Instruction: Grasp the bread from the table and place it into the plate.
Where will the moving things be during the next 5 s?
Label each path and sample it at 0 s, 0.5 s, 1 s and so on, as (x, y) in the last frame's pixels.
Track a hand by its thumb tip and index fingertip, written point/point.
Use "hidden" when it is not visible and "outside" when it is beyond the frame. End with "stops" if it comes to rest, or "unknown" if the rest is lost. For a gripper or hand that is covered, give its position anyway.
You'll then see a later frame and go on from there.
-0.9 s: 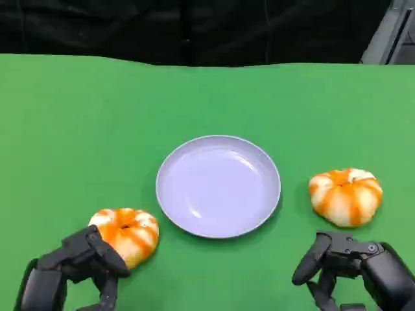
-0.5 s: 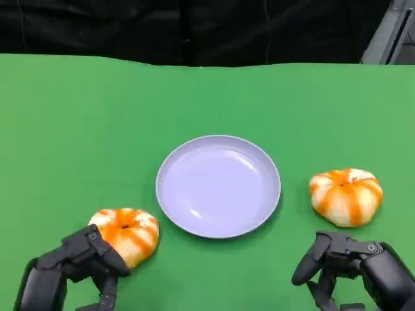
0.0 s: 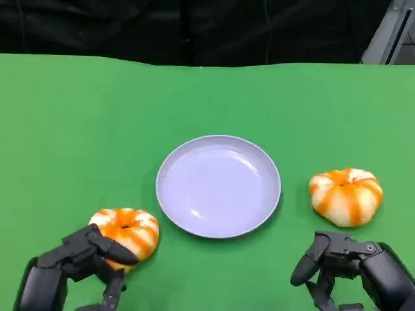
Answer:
orange striped bread roll: (123, 238) (123, 238) (123, 238) (123, 238) (125, 235) (128, 221) (130, 204) (143, 189) (177, 168) (202, 154) (221, 163)
left robot hand: (97, 262)/(135, 261) (113, 267)/(138, 231) (130, 272)/(140, 200) (128, 270)/(139, 210) (124, 262)/(138, 216) (128, 249)/(139, 208) (134, 236)/(142, 197) (145, 224)/(153, 186) (177, 202)/(187, 165) (202, 184)/(212, 149) (201, 186)/(217, 153)
right robot hand: (307, 283)/(293, 282) (305, 284)/(291, 283) (303, 285)/(289, 284) (301, 285)/(287, 284) (300, 286)/(286, 285) (299, 284)/(284, 284) (299, 283)/(283, 282) (298, 282)/(282, 281) (293, 286)/(277, 285) (287, 289)/(270, 289) (285, 290)/(267, 291)

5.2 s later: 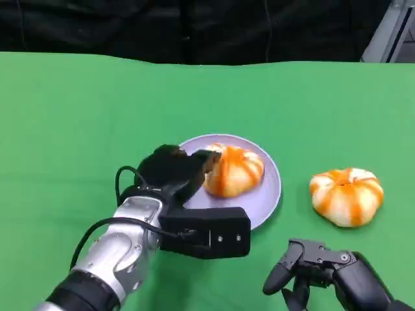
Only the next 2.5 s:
left robot hand: (198, 188)/(219, 157) (193, 201)/(211, 163) (178, 228)/(185, 169) (162, 255)/(158, 176) (143, 270)/(153, 220) (122, 283)/(153, 273)
right robot hand: (284, 290)/(266, 291) (284, 290)/(266, 291) (288, 288)/(269, 289) (291, 286)/(273, 286) (300, 285)/(283, 284) (311, 283)/(294, 282)

